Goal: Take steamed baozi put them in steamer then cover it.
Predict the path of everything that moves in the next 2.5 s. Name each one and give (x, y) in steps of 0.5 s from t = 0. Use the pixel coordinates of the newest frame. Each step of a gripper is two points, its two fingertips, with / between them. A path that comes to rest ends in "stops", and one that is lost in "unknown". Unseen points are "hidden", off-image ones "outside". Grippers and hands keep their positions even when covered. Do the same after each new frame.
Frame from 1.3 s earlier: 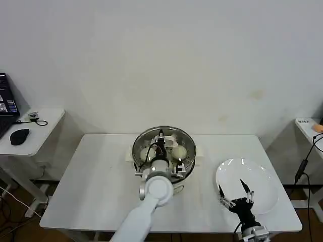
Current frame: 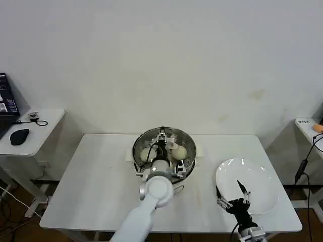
robot's left gripper: (166, 125)/(167, 139) (165, 129)/(166, 143) (153, 135)/(157, 149) (95, 152)/(113, 161) (65, 179)/(87, 179) (65, 191)/(86, 190)
robot's right gripper: (218, 184)/(236, 179) (217, 184)/(235, 179) (216, 185)/(234, 181) (213, 189)/(231, 184) (215, 194)/(234, 188) (214, 196)/(232, 190)

